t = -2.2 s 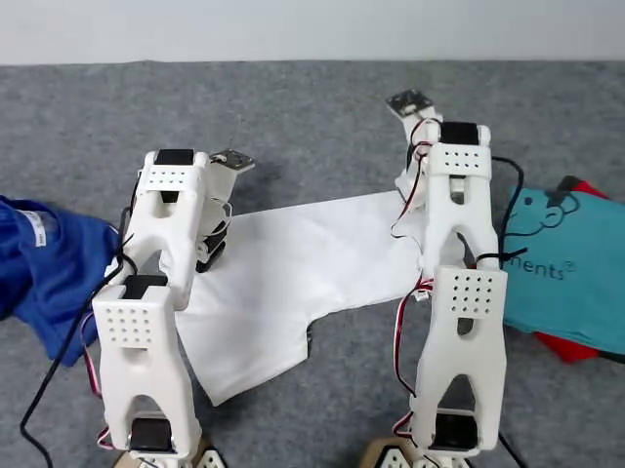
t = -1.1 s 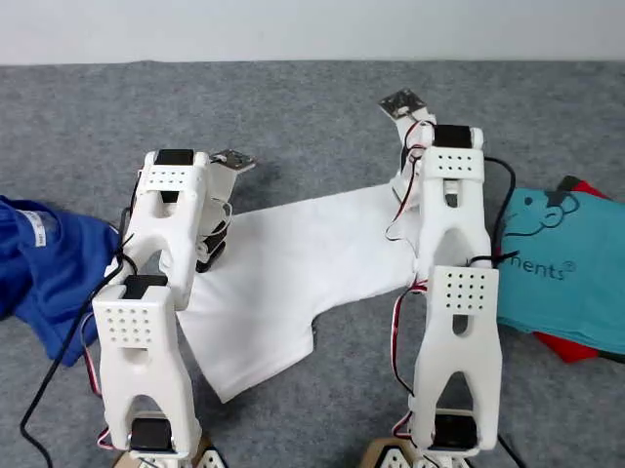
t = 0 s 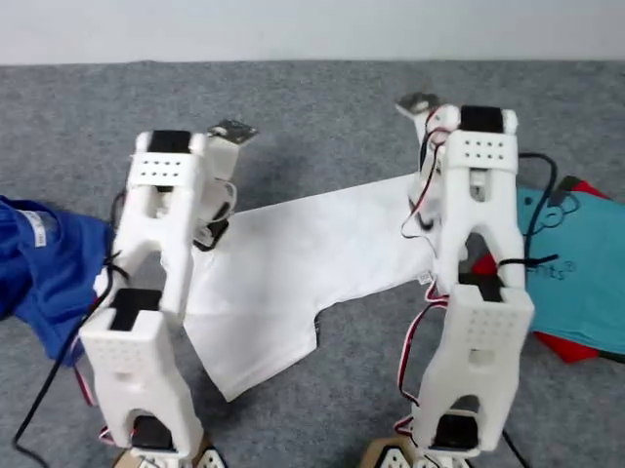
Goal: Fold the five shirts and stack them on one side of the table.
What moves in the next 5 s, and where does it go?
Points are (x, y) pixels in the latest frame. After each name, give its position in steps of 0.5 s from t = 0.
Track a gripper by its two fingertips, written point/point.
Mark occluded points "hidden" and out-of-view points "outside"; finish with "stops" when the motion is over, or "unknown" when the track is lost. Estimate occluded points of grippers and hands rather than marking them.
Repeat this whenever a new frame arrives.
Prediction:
white shirt: (298, 266) (299, 266) (298, 266) (298, 266) (298, 266) (298, 266) (297, 268) (302, 262) (310, 255) (314, 252) (315, 250)
left gripper: (183, 254)/(190, 257) (176, 255)/(184, 259) (159, 244)/(168, 248) (78, 276)/(86, 280) (10, 317)/(16, 322) outside outside outside outside outside outside
right gripper: (434, 223)/(441, 221) (444, 252)/(452, 250) (435, 218)/(442, 216) (381, 269)/(385, 263) (314, 335)/(314, 320) (276, 373)/(273, 348) (261, 376)/(256, 359) (252, 331)/(251, 324) (259, 281)/(260, 274) (271, 240)/(274, 233) (256, 247)/(260, 239)

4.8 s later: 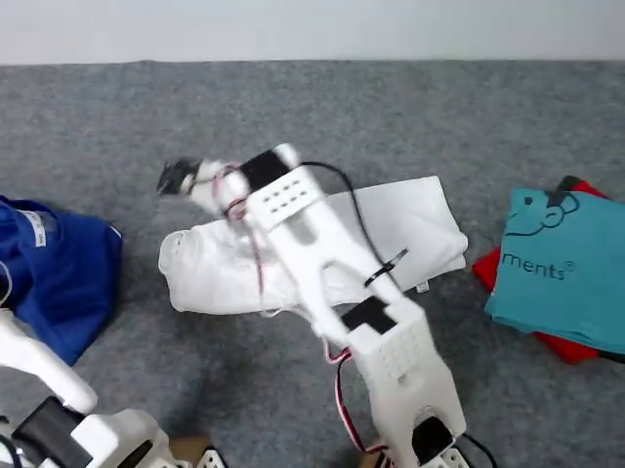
left gripper: outside outside outside outside (18, 331)/(24, 336) (18, 331)/(24, 336) (18, 331)/(24, 336) (19, 333)/(26, 338) (22, 338)/(29, 343) (26, 345)/(32, 350) (26, 346)/(33, 351)
right gripper: (256, 245)/(260, 237) (257, 250)/(260, 242) (256, 246)/(259, 238) (254, 238)/(257, 230) (225, 255)/(228, 248) (207, 292)/(209, 284) (226, 259)/(229, 251) (251, 230)/(256, 223) (329, 207)/(340, 200) (407, 211)/(426, 206) (423, 224)/(447, 222)

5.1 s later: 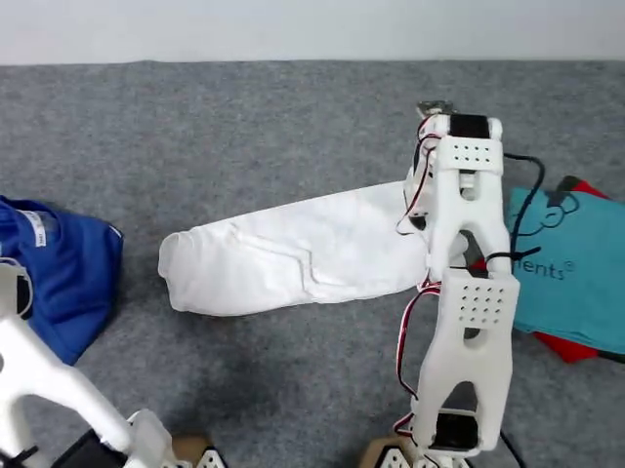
white shirt: (313, 252) (313, 252) (308, 252) (268, 252) (257, 255) (246, 259) (246, 259) (246, 259) (246, 260) (233, 271) (236, 270)
right gripper: (425, 226)/(449, 224) (430, 241)/(445, 240) (424, 234)/(431, 233) (296, 212)/(302, 208) (246, 232)/(252, 227) (196, 253)/(202, 247) (238, 239)/(247, 230) (185, 276)/(189, 267) (219, 233)/(226, 225) (169, 319)/(173, 311) (208, 245)/(215, 237)

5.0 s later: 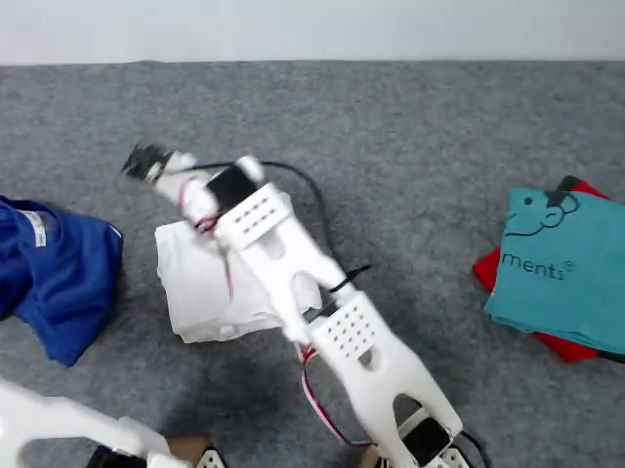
white shirt: (236, 270) (246, 259) (247, 259) (246, 260) (245, 261) (245, 261) (244, 261) (237, 262) (230, 263) stops
right gripper: (208, 245)/(215, 237) (274, 215)/(281, 210) (243, 223)/(250, 216) (180, 289)/(186, 280) (175, 298)/(184, 285) (171, 307)/(182, 290) (166, 316)/(181, 294) (162, 310)/(174, 293) (159, 305)/(167, 292) (155, 299)/(160, 292) (160, 279)/(167, 270)

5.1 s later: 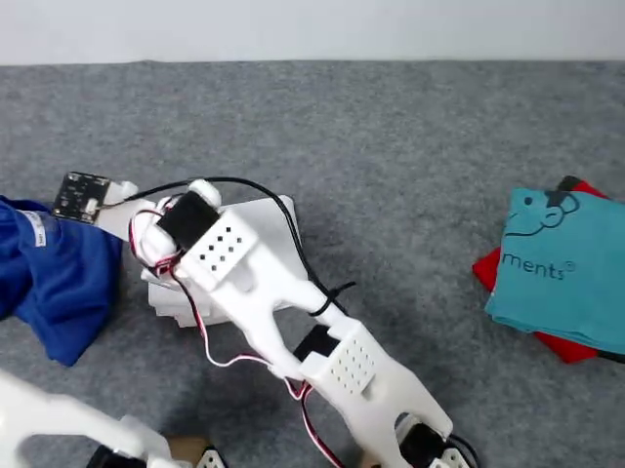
white shirt: (227, 263) (227, 263) (228, 263) (228, 263) (228, 263) (239, 259) (288, 238) (342, 218) stops
right gripper: (161, 275)/(168, 265) (190, 274)/(202, 264) (220, 272)/(237, 263) (249, 271)/(271, 261) (260, 285)/(278, 276) (277, 273)/(286, 269) (337, 243)/(344, 239) (402, 211)/(410, 204) (399, 197)/(415, 193) (345, 198)/(376, 209) (349, 210)/(367, 217)

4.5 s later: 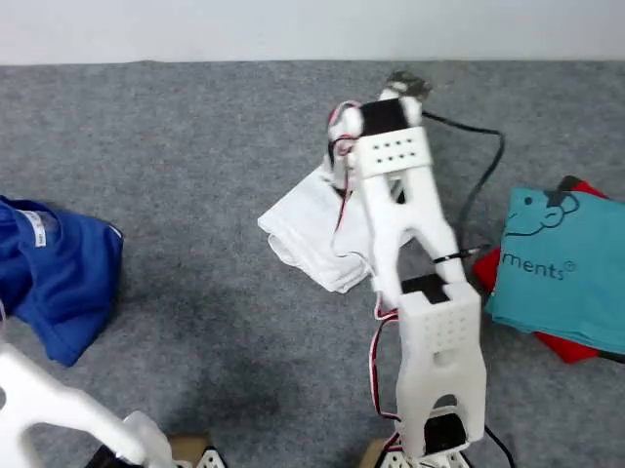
white shirt: (346, 218) (346, 218) (349, 217) (366, 212) (467, 190) (547, 213) (558, 231) (566, 246) (566, 246) (564, 249) (561, 249)
right gripper: (345, 198)/(376, 209) (349, 210)/(367, 217) (356, 219)/(365, 221) (380, 210)/(388, 212) (462, 186)/(470, 188) (551, 208)/(559, 211) (576, 241)/(586, 246) (588, 270)/(601, 276) (562, 280)/(575, 286) (572, 293)/(582, 299) (506, 273)/(515, 277)

